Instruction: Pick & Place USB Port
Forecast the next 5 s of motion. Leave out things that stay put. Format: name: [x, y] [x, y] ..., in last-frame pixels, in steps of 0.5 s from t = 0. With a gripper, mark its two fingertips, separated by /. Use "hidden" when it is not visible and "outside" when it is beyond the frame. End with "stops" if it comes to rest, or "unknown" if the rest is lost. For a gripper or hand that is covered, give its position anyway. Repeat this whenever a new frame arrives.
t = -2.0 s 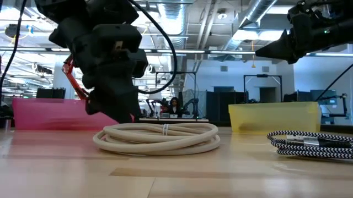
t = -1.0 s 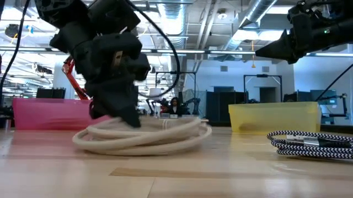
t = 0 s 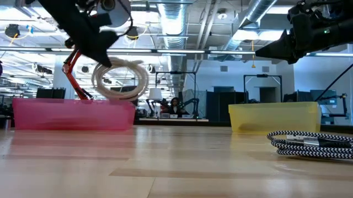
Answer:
beige coiled cable: [120, 80] [97, 107] [83, 118] hidden hidden hidden hidden hidden hidden hidden hidden
robot's left gripper: [109, 66]/[110, 66] [82, 99]/[83, 99] [74, 104]/[78, 106] [73, 103]/[80, 106] [75, 101]/[81, 105] [86, 93]/[90, 96] [100, 68]/[102, 67] [103, 63]/[104, 62] [100, 58]/[98, 56] [101, 58]/[98, 56] [96, 55]/[93, 53]
robot's right gripper: [256, 53]/[256, 54] [256, 53]/[256, 54] [256, 53]/[256, 54] [255, 57]/[255, 57] [253, 68]/[253, 68] [249, 58]/[249, 58] [248, 52]/[248, 52] [254, 40]/[254, 41] [254, 32]/[254, 33] [251, 29]/[251, 30] [249, 32]/[249, 33]

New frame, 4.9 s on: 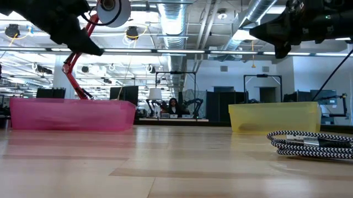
robot's left gripper: [102, 53]/[99, 51] [75, 44]/[75, 44] [44, 59]/[43, 59] [31, 72]/[27, 72] [20, 92]/[8, 90] outside outside [7, 130]/outside [16, 129]/outside outside [33, 116]/[33, 116]
robot's right gripper: [249, 32]/[249, 32] [250, 34]/[249, 35] [249, 34]/[249, 35] [250, 44]/[250, 44] [251, 48]/[251, 49] [252, 52]/[252, 52] [252, 53]/[252, 53] stops

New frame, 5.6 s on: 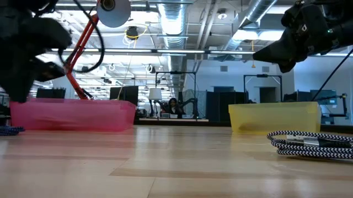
dark blue braided cable: [9, 131] [9, 130] [9, 129] [16, 126] [72, 100] [132, 57] [157, 34] [158, 31] stops
robot's left gripper: [21, 102]/[16, 101] [20, 124]/outside [15, 135]/outside [14, 135]/[12, 136] [99, 96]/[98, 96] [163, 25]/[163, 25] [168, 9]/[168, 8] [168, 5]/[168, 4] stops
robot's right gripper: [253, 56]/[253, 57] [253, 58]/[253, 58] [253, 58]/[253, 59] [253, 58]/[253, 58] [253, 58]/[253, 59] [253, 58]/[253, 59] [244, 48]/[244, 51] [214, 48]/[217, 54] [170, 34]/[174, 41] [160, 20]/[163, 29] [160, 21]/[162, 26]

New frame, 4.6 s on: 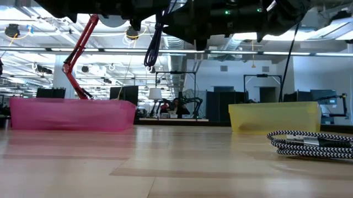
dark blue braided cable: [158, 30] [157, 30] [156, 31] [173, 42] [202, 57] [245, 76] [265, 91] [274, 105] [276, 122] stops
robot's left gripper: [168, 5]/[168, 3] [168, 5]/[168, 3] [168, 5]/[168, 0] [167, 12]/[167, 5] [148, 10]/[147, 3] [137, 12]/[135, 8] [131, 23]/[130, 19] stops
robot's right gripper: [160, 21]/[163, 29] [160, 22]/[162, 26] [161, 25]/[161, 25] [169, 43]/[169, 43] [200, 52]/[200, 52] [247, 74]/[247, 74] [272, 92]/[272, 92] [281, 101]/[281, 101] [268, 94]/[271, 95] [247, 53]/[246, 56] [245, 45]/[244, 48]

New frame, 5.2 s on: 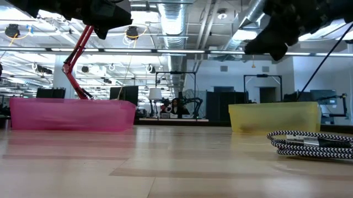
beige bundled cord with plug: hidden hidden hidden hidden hidden hidden hidden [301, 24] [251, 14] [207, 35] [181, 48]
robot's left gripper: [132, 22]/[131, 17] [132, 22]/[131, 17] [131, 23]/[130, 19] [131, 24]/[130, 19] [131, 24]/[130, 20] [131, 24]/[130, 20] [131, 24]/[130, 20] [131, 24]/[130, 20] [133, 20]/[132, 15] [147, 12]/[145, 6] [151, 16]/[150, 10]
robot's right gripper: [246, 48]/[245, 51] [279, 48]/[278, 53] [349, 59]/[348, 65] outside outside outside outside [281, 42]/[281, 42] [244, 26]/[244, 26] [215, 40]/[215, 40] [187, 42]/[187, 42]

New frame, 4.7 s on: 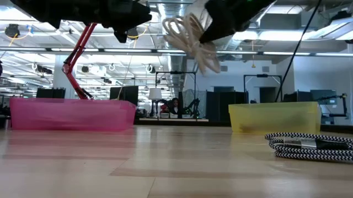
beige bundled cord with plug: [191, 42] [175, 51] [174, 42] [173, 39] [173, 37] [172, 31] [172, 32] [173, 34] [171, 37] [164, 41] [151, 45]
robot's left gripper: [151, 17]/[150, 11] [151, 15]/[150, 9] [152, 18]/[150, 7] [152, 20]/[151, 10] [152, 21]/[151, 11] [152, 20]/[151, 10] [152, 17]/[151, 7] [152, 13]/[151, 10] [152, 13]/[152, 12] [152, 16]/[152, 15] [152, 20]/[152, 19]
robot's right gripper: [202, 41]/[202, 41] [186, 47]/[186, 47] [182, 37]/[182, 37] [181, 35]/[181, 35] [181, 36]/[181, 36] [178, 26]/[178, 26] [181, 27]/[181, 27] [181, 26]/[181, 26] [180, 25]/[182, 26] [188, 18]/[193, 18] [231, 24]/[232, 26]

